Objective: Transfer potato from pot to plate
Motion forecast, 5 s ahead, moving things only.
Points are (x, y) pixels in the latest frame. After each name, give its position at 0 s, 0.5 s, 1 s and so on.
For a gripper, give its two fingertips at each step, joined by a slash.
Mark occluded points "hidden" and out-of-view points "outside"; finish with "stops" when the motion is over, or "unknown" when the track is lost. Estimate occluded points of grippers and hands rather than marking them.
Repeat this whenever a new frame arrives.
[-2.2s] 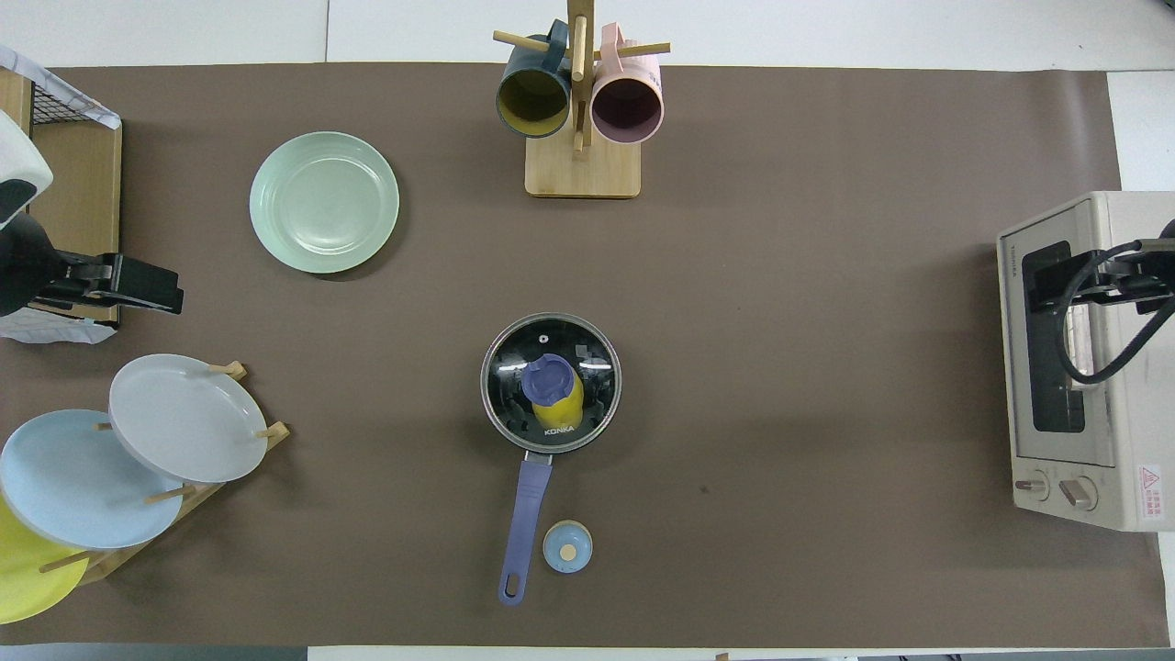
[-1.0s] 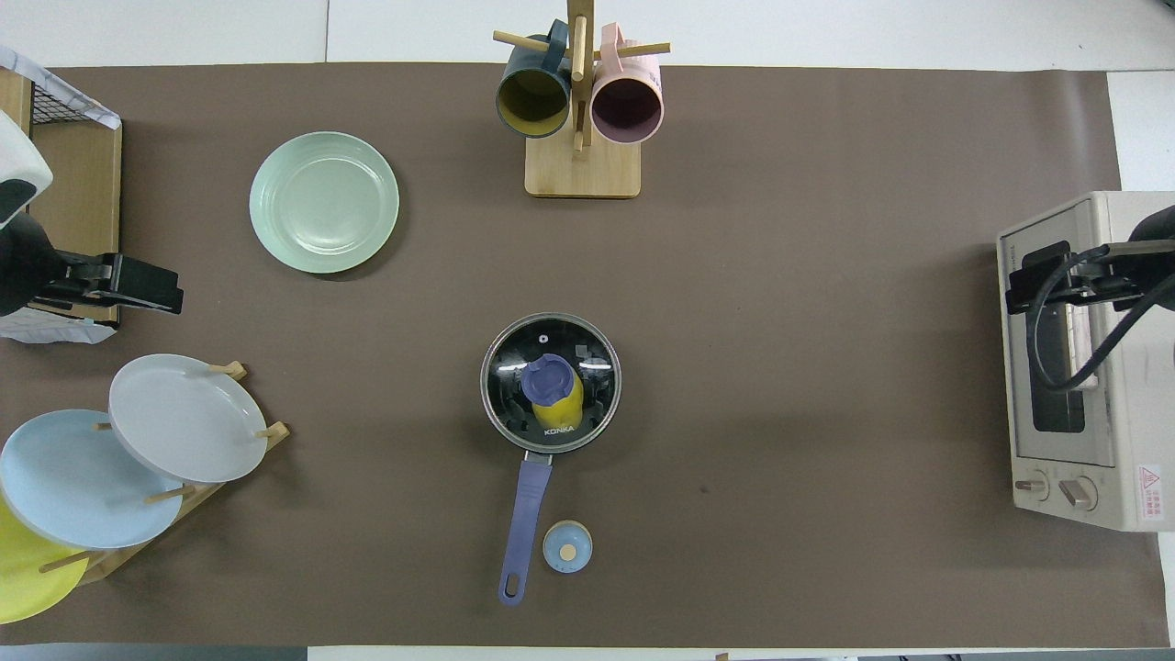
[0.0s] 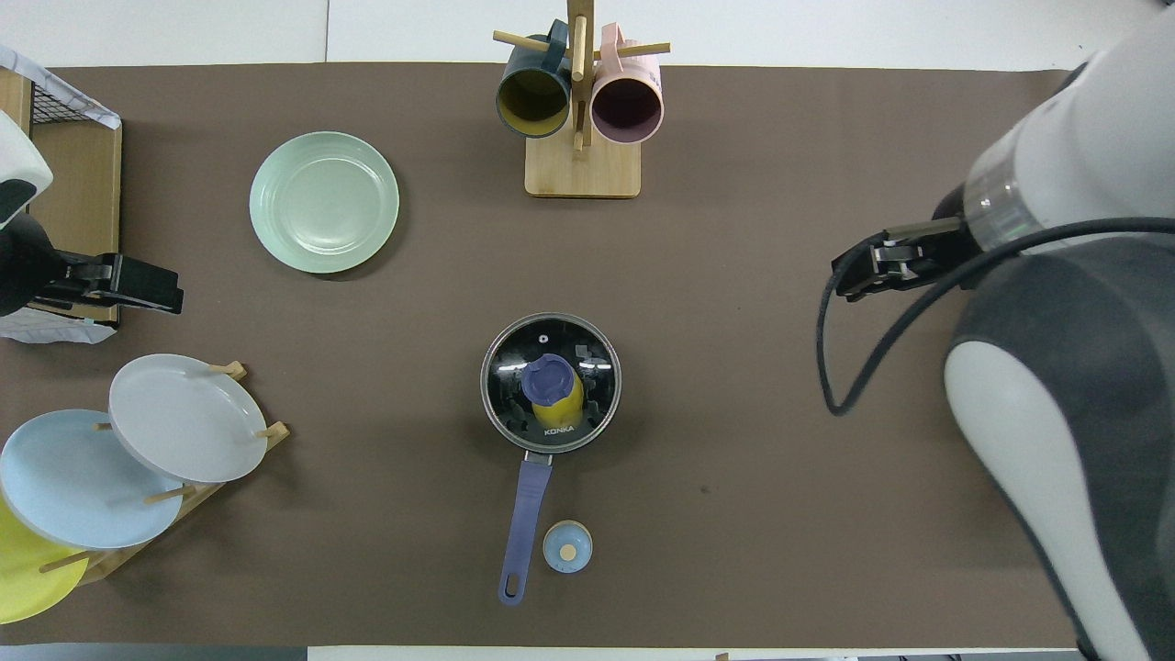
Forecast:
glass lid with blue knob: (551, 382) (551, 382) (551, 382) (551, 382) (551, 382) (552, 379) (599, 335) (766, 275) (845, 281) (865, 304) (863, 310)
robot's left gripper: (170, 295)/(66, 291) (170, 295)/(66, 291) (170, 295)/(66, 292) (175, 301)/(72, 297) (180, 316)/(78, 312) (185, 313)/(83, 308) (195, 306)/(93, 304) (316, 321)/(219, 333) (501, 338)/(426, 368) (575, 354)/(512, 385) (580, 365)/(519, 396)
robot's right gripper: (953, 277)/(849, 288) (678, 325)/(585, 330) (600, 368)/(524, 376) (581, 390)/(508, 399) (580, 375)/(509, 386) (570, 374)/(521, 381) (608, 331)/(555, 340) (807, 241)/(758, 257) (898, 266)/(855, 284) (895, 291)/(853, 306) (929, 271)/(861, 292)

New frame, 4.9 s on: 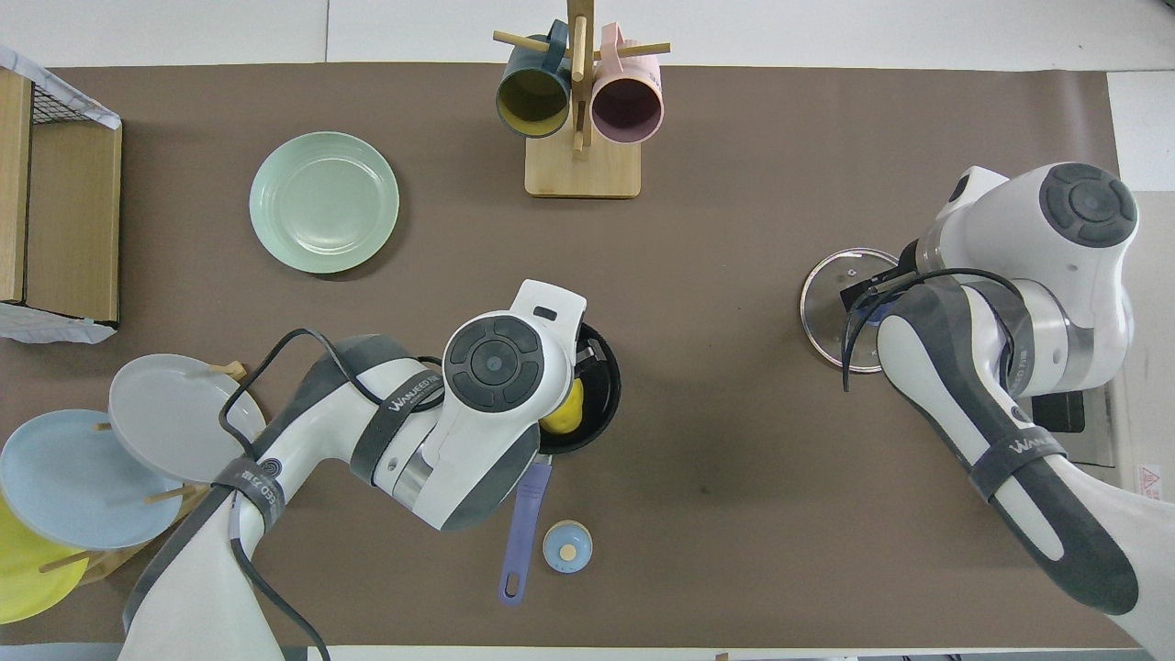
yellow potato: (556, 398) hidden hidden hidden hidden hidden (428, 296) (301, 209) (306, 196) (315, 205) (321, 204)
robot's left gripper: (576, 361)/(514, 392) (585, 382)/(526, 411) (591, 391)/(533, 423) (589, 390)/(540, 418) (583, 392)/(545, 414) (565, 376)/(525, 398) (458, 294)/(408, 319) (297, 195)/(247, 212) (326, 193)/(284, 201) (331, 206)/(289, 213) (322, 182)/(255, 192)
robot's right gripper: (914, 279)/(851, 301) (1019, 232)/(935, 254) (1094, 262)/(993, 273) (1085, 297)/(987, 306) (1083, 303)/(983, 314) (1097, 312)/(997, 321) (1108, 313)/(1008, 320) (1116, 312)/(1015, 318) (1137, 305)/(1036, 307) stops

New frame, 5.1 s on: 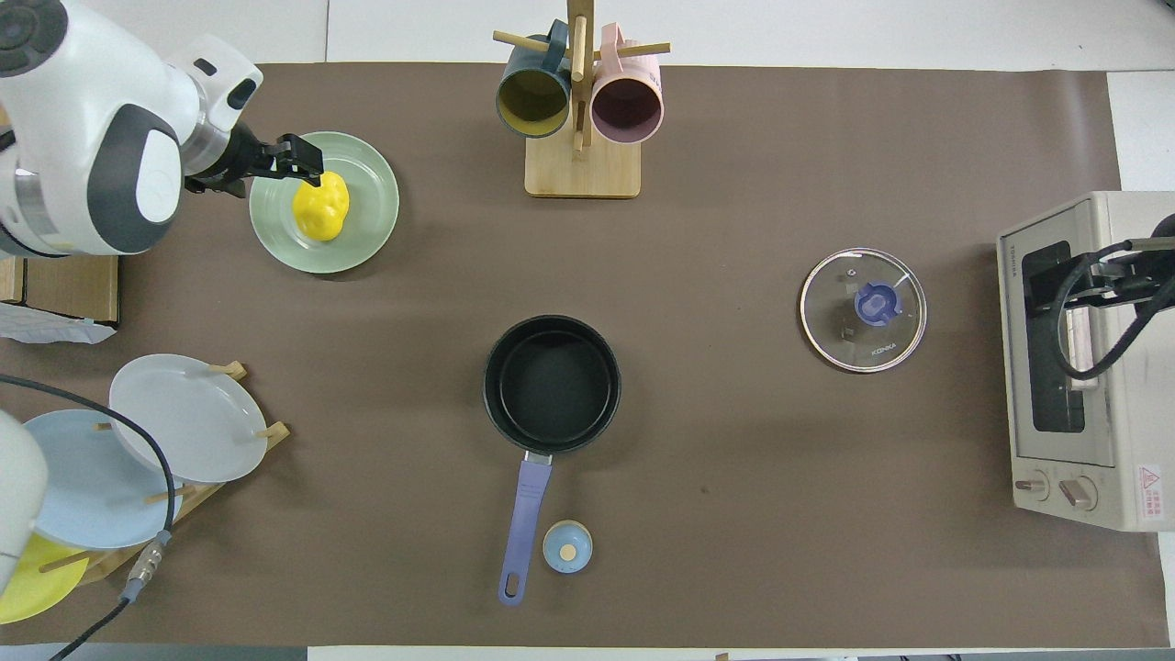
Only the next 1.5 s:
robot's left gripper: (310, 174)/(240, 184) (151, 197)/(54, 216) (122, 309)/(16, 320) (111, 293)/(4, 296)

